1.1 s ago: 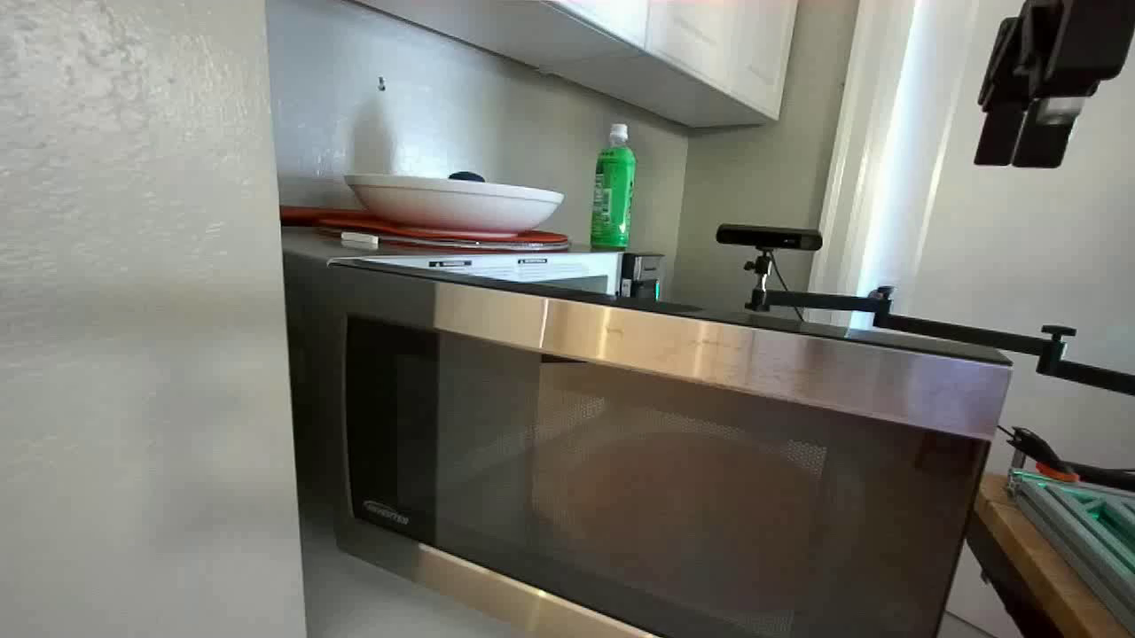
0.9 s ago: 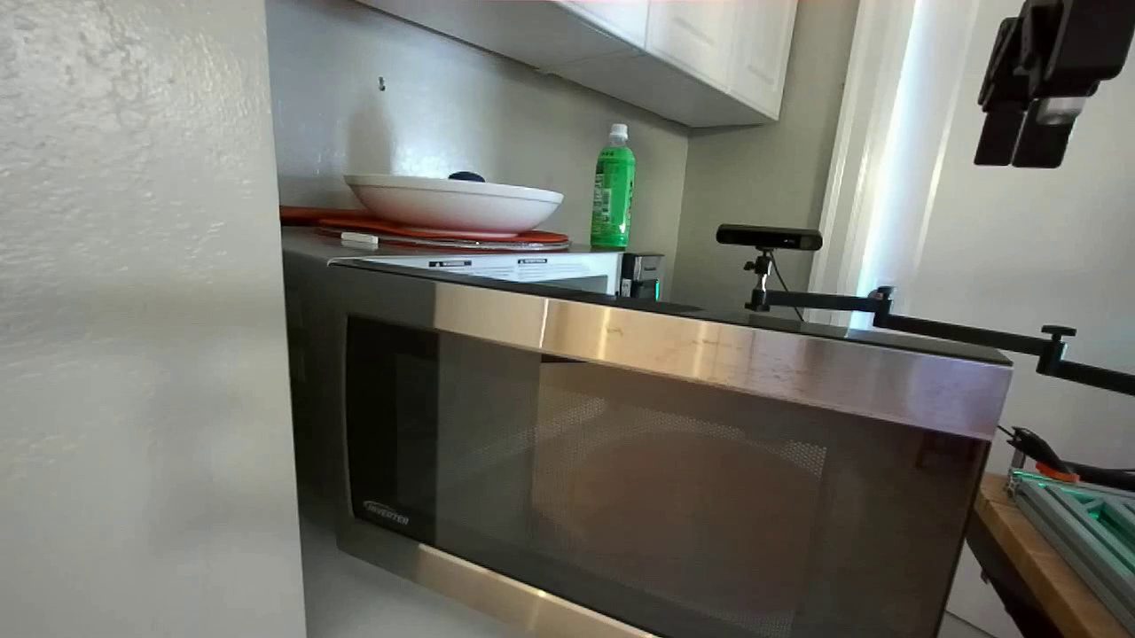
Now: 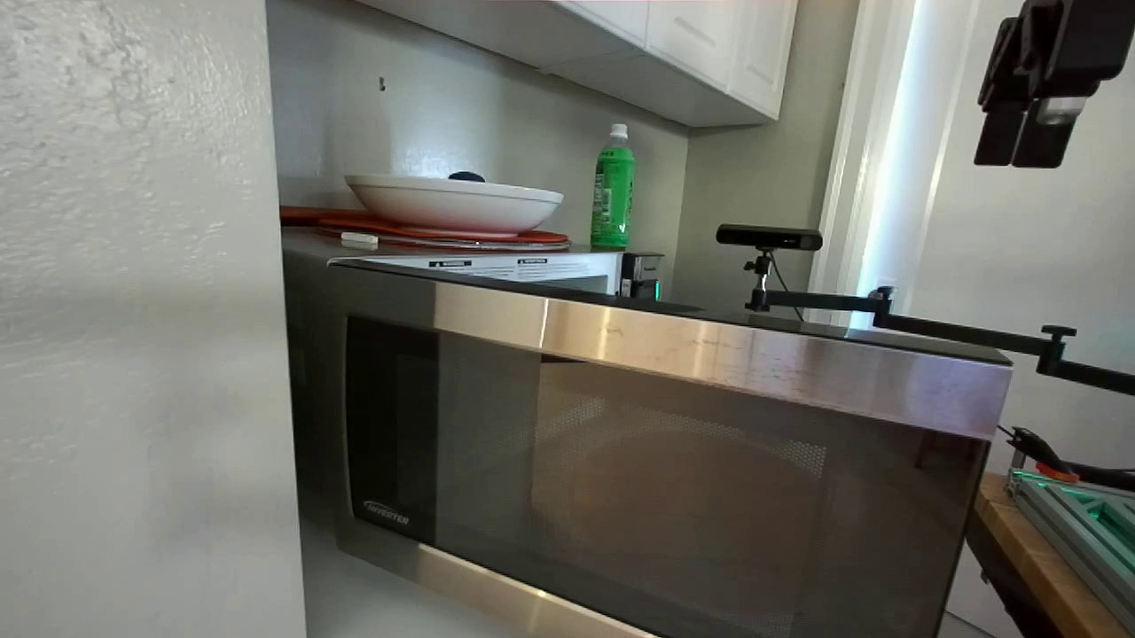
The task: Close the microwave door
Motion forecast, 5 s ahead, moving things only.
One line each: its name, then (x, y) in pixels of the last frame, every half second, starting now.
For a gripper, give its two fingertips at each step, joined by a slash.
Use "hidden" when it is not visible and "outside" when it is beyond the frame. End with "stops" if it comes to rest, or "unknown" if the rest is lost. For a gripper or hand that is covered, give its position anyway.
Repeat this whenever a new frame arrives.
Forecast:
stainless steel microwave door: (665, 464) (665, 464) (665, 464) (665, 464) (665, 464) (665, 464) (665, 464) (659, 460) (640, 448) (615, 433) (591, 418)
gripper: (989, 163)/(1029, 166) (973, 181)/(1013, 180) (953, 210)/(1014, 213) (961, 253)/(1054, 273) (925, 293)/(1001, 323) (922, 291)/(996, 321) (872, 302)/(924, 329) (854, 338)/(899, 382) (824, 315)/(854, 360) (806, 299)/(815, 338) (797, 294)/(793, 329)

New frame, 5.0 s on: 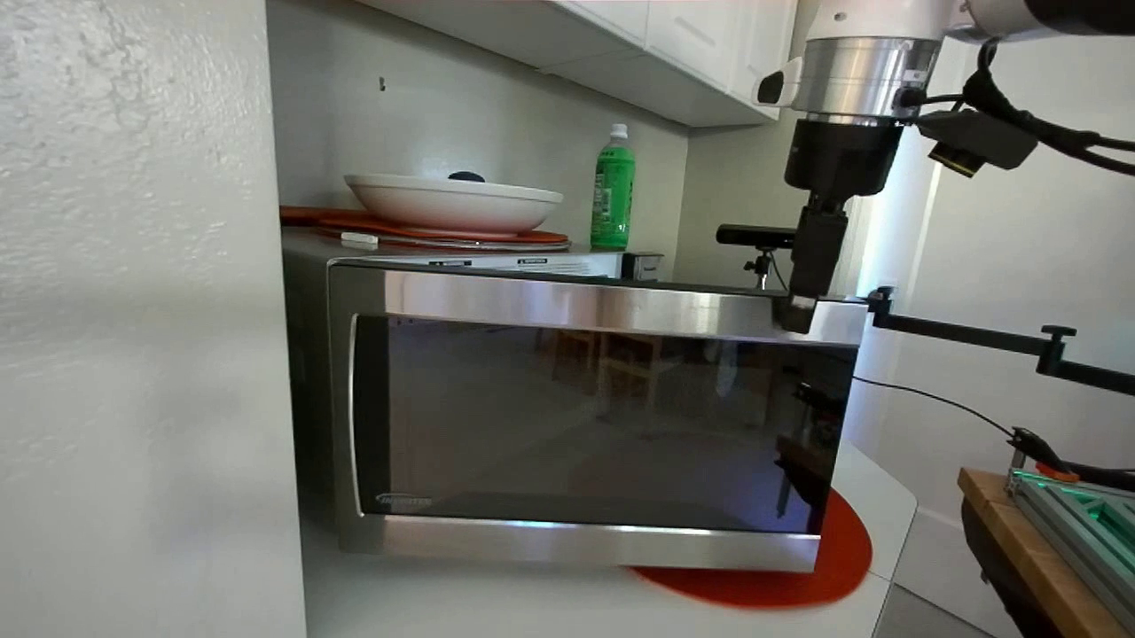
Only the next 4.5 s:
stainless steel microwave door: (591, 418) (566, 405) (547, 398) (528, 394) (513, 391) (502, 389) (495, 387) stops
gripper: (797, 294)/(793, 329) (783, 287)/(769, 320) (753, 275)/(732, 307) (731, 258)/(705, 288) (714, 247)/(685, 275) (700, 249)/(668, 276) (684, 244)/(650, 269) (684, 246)/(652, 273) (717, 222)/(687, 243) (771, 189)/(742, 199)

